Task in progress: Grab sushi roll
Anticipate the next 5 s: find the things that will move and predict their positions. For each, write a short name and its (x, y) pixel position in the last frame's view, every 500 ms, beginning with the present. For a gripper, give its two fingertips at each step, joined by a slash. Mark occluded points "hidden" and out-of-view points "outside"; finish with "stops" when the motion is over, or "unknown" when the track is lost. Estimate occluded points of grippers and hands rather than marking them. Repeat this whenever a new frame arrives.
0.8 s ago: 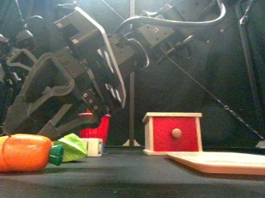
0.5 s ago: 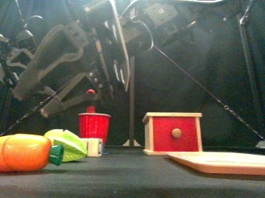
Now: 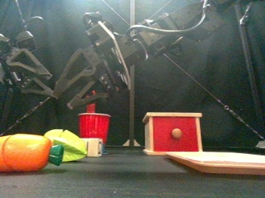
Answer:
right gripper: (56, 98)/(70, 108) (72, 110)/(84, 115) (74, 123)/(86, 127) (76, 136)/(88, 139) (75, 134)/(88, 136) (74, 129)/(87, 130) (73, 124)/(86, 124) (72, 132)/(85, 131) (70, 139)/(84, 139) (70, 144)/(84, 144) (70, 144)/(84, 145)

